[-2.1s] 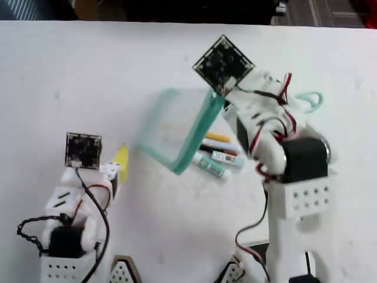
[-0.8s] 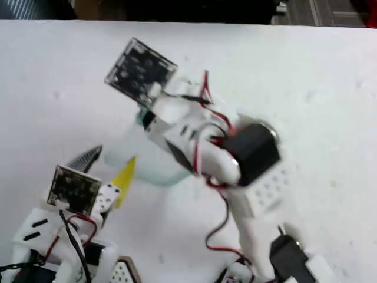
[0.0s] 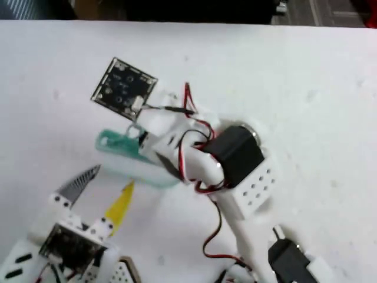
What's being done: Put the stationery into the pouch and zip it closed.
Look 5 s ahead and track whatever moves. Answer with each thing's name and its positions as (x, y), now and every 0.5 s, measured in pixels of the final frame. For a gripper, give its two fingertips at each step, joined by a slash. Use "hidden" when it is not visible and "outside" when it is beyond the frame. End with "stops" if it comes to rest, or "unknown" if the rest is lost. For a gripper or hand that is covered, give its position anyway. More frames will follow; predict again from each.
translucent teal zipper pouch: (147, 159) (151, 176) (157, 189) (161, 193) (160, 186) (158, 180) (147, 185) (139, 193) (144, 192) (150, 192) (159, 162)
left gripper: (101, 165)/(134, 181) (92, 173)/(123, 192) (111, 177)/(135, 200) (127, 180)/(147, 207) (130, 182)/(151, 209) (133, 184)/(155, 212) (137, 179)/(162, 206) (137, 170)/(164, 197) (129, 163)/(156, 192) (122, 156)/(147, 187) (123, 153)/(150, 181)
right gripper: (141, 130)/(146, 125) (152, 162)/(156, 157) (162, 170)/(167, 164) (165, 164)/(169, 158) (155, 157)/(159, 152) (145, 150)/(149, 145) (142, 153)/(146, 147) (146, 158)/(150, 153) (151, 157)/(155, 152) (156, 157)/(160, 152) (156, 126)/(161, 121)

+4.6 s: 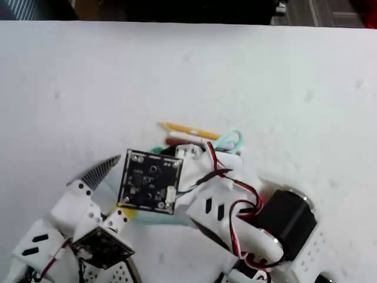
translucent teal zipper pouch: (151, 192) (161, 155) (172, 119) (143, 162) (139, 179) (135, 195) (149, 186) (160, 160) (168, 139) (162, 146) (159, 154)
left gripper: (121, 154)/(145, 186) (124, 153)/(151, 179) (127, 152)/(157, 172) (114, 158)/(144, 177) (99, 190)/(127, 213) (111, 182)/(131, 216) (133, 174)/(160, 206) (142, 151)/(162, 172) (149, 134)/(162, 146) (147, 144)/(161, 155) (148, 153)/(173, 170)
right gripper: (157, 157)/(161, 152) (156, 118)/(161, 113) (156, 80)/(160, 75) (145, 131)/(150, 126) (156, 163)/(160, 158) (156, 167)/(160, 162) (158, 162)/(163, 156) (158, 143)/(162, 138) (156, 129)/(161, 124) (151, 132)/(156, 127) (150, 135)/(155, 131)

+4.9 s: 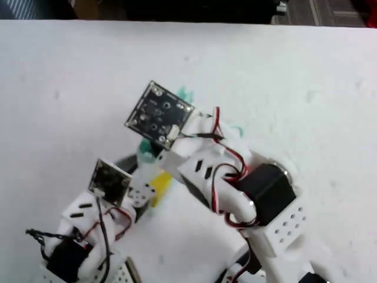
translucent teal zipper pouch: (159, 154) (159, 153) (160, 151) (160, 150) (161, 149) (161, 148) (162, 147) (162, 146) (162, 146) (160, 147) (155, 146)
left gripper: (148, 153)/(174, 170) (148, 153)/(169, 167) (147, 152)/(165, 163) (147, 150)/(161, 158) (147, 149)/(158, 153) (147, 149)/(158, 153) (147, 149)/(159, 154) (147, 149)/(159, 154) (147, 149)/(159, 154) (146, 149)/(157, 154) (141, 148)/(152, 152)
right gripper: (150, 136)/(155, 131) (150, 135)/(155, 130) (154, 131)/(159, 127) (164, 124)/(168, 119) (173, 116)/(178, 112) (182, 109)/(187, 104) (192, 98)/(197, 94) (199, 92)/(203, 88) (204, 88)/(210, 85) (210, 126)/(235, 105) (217, 155)/(256, 121)

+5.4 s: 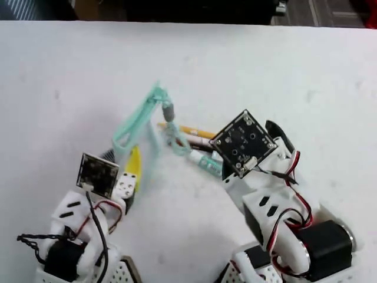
translucent teal zipper pouch: (140, 140) (127, 137) (128, 136) (138, 131) (126, 133) (113, 131) (109, 131) (109, 130) (110, 130) (113, 130) (117, 130)
left gripper: (125, 143)/(137, 144) (114, 141)/(126, 141) (113, 139)/(128, 140) (117, 137)/(141, 140) (107, 134)/(125, 134) (97, 133)/(111, 132) (93, 133)/(106, 131) (93, 133)/(106, 131) (93, 133)/(106, 131) (97, 132)/(111, 131) (101, 133)/(115, 131)
right gripper: (224, 153)/(267, 120) (224, 153)/(267, 120) (222, 155)/(261, 124) (222, 155)/(244, 136) (224, 149)/(239, 137) (202, 139)/(214, 127) (188, 134)/(199, 123) (187, 134)/(198, 123) (188, 134)/(197, 125) (188, 134)/(197, 125) (192, 132)/(199, 124)

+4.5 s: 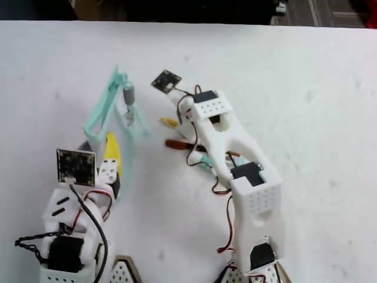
translucent teal zipper pouch: (113, 130) (117, 130) (121, 131) (123, 131) (123, 131) (125, 131) (125, 131) (125, 131) (125, 131) (130, 130) (131, 129)
yellow pen: (194, 130) (196, 129) (198, 128) (202, 127) (207, 126) (209, 125) (209, 125) (209, 125) (210, 125) (232, 111) (211, 59)
left gripper: (97, 132)/(111, 131) (101, 133)/(115, 131) (105, 133)/(120, 132) (107, 133)/(122, 132) (107, 133)/(122, 132) (108, 133)/(125, 132) (109, 133)/(128, 133) (109, 133)/(128, 133) (109, 133)/(128, 133) (113, 133)/(137, 134) (114, 133)/(139, 134)
right gripper: (188, 134)/(197, 125) (192, 132)/(199, 124) (195, 130)/(202, 123) (199, 128)/(206, 122) (203, 126)/(209, 121) (204, 126)/(211, 121) (204, 126)/(211, 121) (204, 126)/(211, 121) (206, 125)/(213, 120) (227, 106)/(235, 103) (205, 61)/(217, 57)

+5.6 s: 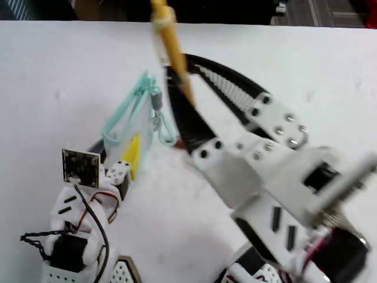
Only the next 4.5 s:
yellow pen: (174, 50) (145, 51) (116, 52) (111, 69) (121, 85) (117, 104) (123, 136) (126, 145) stops
right gripper: (166, 66)/(183, 55) (138, 63)/(153, 54) (110, 59)/(123, 52) (105, 74)/(116, 68) (115, 89)/(138, 74) (112, 108)/(139, 80) (124, 104)/(149, 76) (157, 93)/(188, 67) (178, 101)/(209, 79) (195, 113)/(226, 96)

